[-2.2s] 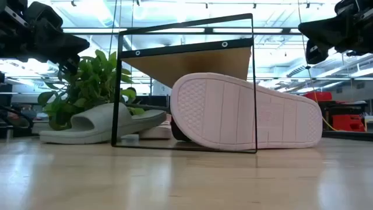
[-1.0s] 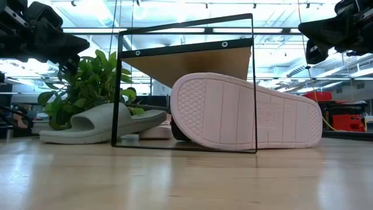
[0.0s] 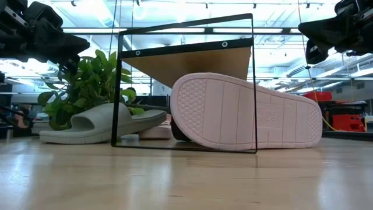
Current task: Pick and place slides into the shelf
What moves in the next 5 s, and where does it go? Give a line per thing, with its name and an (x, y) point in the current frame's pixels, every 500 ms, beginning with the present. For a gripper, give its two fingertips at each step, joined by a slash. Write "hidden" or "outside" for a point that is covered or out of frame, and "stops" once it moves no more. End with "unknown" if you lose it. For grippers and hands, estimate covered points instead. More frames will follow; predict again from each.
robot's left gripper: (88, 45)/(85, 42) (87, 45)/(86, 43) (87, 45)/(86, 43) (89, 44)/(87, 42) (94, 28)/(94, 27) (97, 19)/(97, 18) (97, 3)/(97, 2) outside outside (122, 9)/(123, 8) (118, 14)/(118, 12)
robot's right gripper: (301, 25)/(300, 26) (301, 25)/(300, 26) (301, 25)/(300, 26) (301, 25)/(300, 26) (297, 28)/(296, 29) (291, 24)/(291, 25) outside/(300, 1) outside (325, 28)/(324, 30) (335, 60)/(323, 68) (314, 73)/(295, 84)

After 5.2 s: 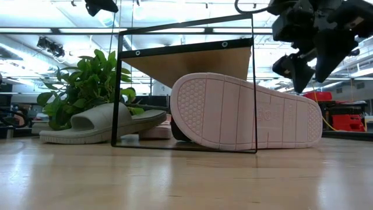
pink slide sandal: (245, 113) (245, 113) (247, 111) (262, 116) (303, 112) (309, 67) (296, 43) (262, 22) (222, 23) (193, 36) (185, 45)
wooden shelf with black frame: (185, 83) (185, 83) (185, 83) (185, 83) (185, 83) (185, 83) (178, 85) (173, 86) stops
robot's left gripper: (118, 11)/(117, 9) (115, 16)/(114, 14) (115, 16)/(115, 14) (115, 17)/(115, 15) (115, 18)/(115, 16) (119, 8)/(119, 7) (131, 10)/(131, 9) (134, 13)/(134, 13) (138, 9)/(138, 8) (141, 6)/(141, 5) (141, 5)/(141, 5)
robot's right gripper: (317, 82)/(297, 92) (319, 95)/(296, 105) (317, 122)/(307, 125) (331, 114)/(326, 116) outside outside (367, 27)/(363, 31) outside/(308, 1) (261, 22)/(259, 21) (222, 37)/(223, 35) (221, 52)/(221, 50)

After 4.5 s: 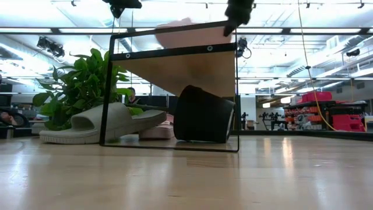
pink slide sandal: (194, 36) (185, 45) hidden hidden hidden hidden hidden hidden hidden hidden hidden
robot's left gripper: (141, 6)/(141, 5) (141, 5)/(141, 5) (141, 5)/(141, 5) (141, 6)/(141, 5) (141, 6)/(141, 5) (141, 6)/(141, 5) (141, 6)/(140, 5) (141, 6)/(140, 5) (139, 15)/(139, 14) (144, 50)/(144, 50) (144, 70)/(145, 69)
robot's right gripper: (224, 36)/(224, 35) (221, 51)/(221, 50) (224, 69)/(224, 67) (225, 75)/(226, 73) (225, 77)/(226, 76) (230, 85)/(229, 80) (228, 86)/(227, 82) (232, 83)/(230, 78) (246, 55)/(247, 54) (256, 28)/(259, 32) (257, 19)/(259, 27)

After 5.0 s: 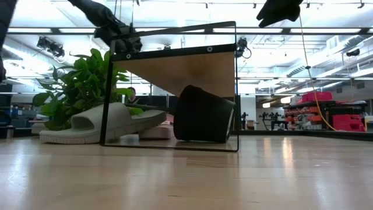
robot's left gripper: (145, 70)/(145, 70) (146, 95)/(148, 91) (152, 107)/(154, 102) (152, 113)/(155, 106) (149, 122)/(152, 115) (149, 127)/(152, 119) (156, 127)/(159, 120) (156, 129)/(159, 123) (158, 131)/(160, 128) (158, 131)/(158, 130) (155, 122)/(156, 122)

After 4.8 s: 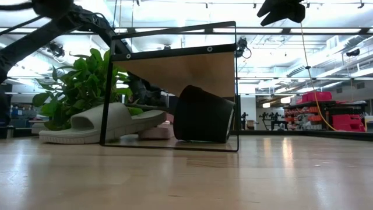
pink slide sandal: (157, 128) (151, 124) (146, 117) (143, 105) (140, 81) (142, 43) (154, 14) (166, 23) (174, 29) (186, 31) (200, 39)
robot's left gripper: (156, 127)/(156, 127) (149, 118)/(150, 118) (143, 103)/(144, 102) (137, 84)/(138, 84) (128, 65)/(129, 65) (123, 31)/(123, 31) outside (140, 13)/(140, 12) (142, 13)/(143, 13) (152, 21)/(153, 20) (165, 35)/(165, 35)
robot's right gripper: (258, 16)/(261, 25) (258, 16)/(261, 25) (258, 17)/(261, 25) (257, 16)/(259, 24) (248, 4)/(250, 12) outside outside outside outside stops

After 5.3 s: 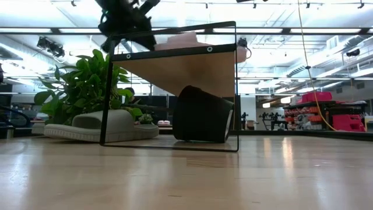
robot's left gripper: (156, 50)/(157, 49) (153, 64)/(153, 63) (152, 67)/(153, 66) (152, 69)/(153, 67) (148, 73)/(153, 68) (145, 75)/(155, 65) (146, 75)/(157, 64) (145, 75)/(156, 63) (147, 72)/(157, 60) (146, 64)/(157, 51) (123, 41)/(131, 31)

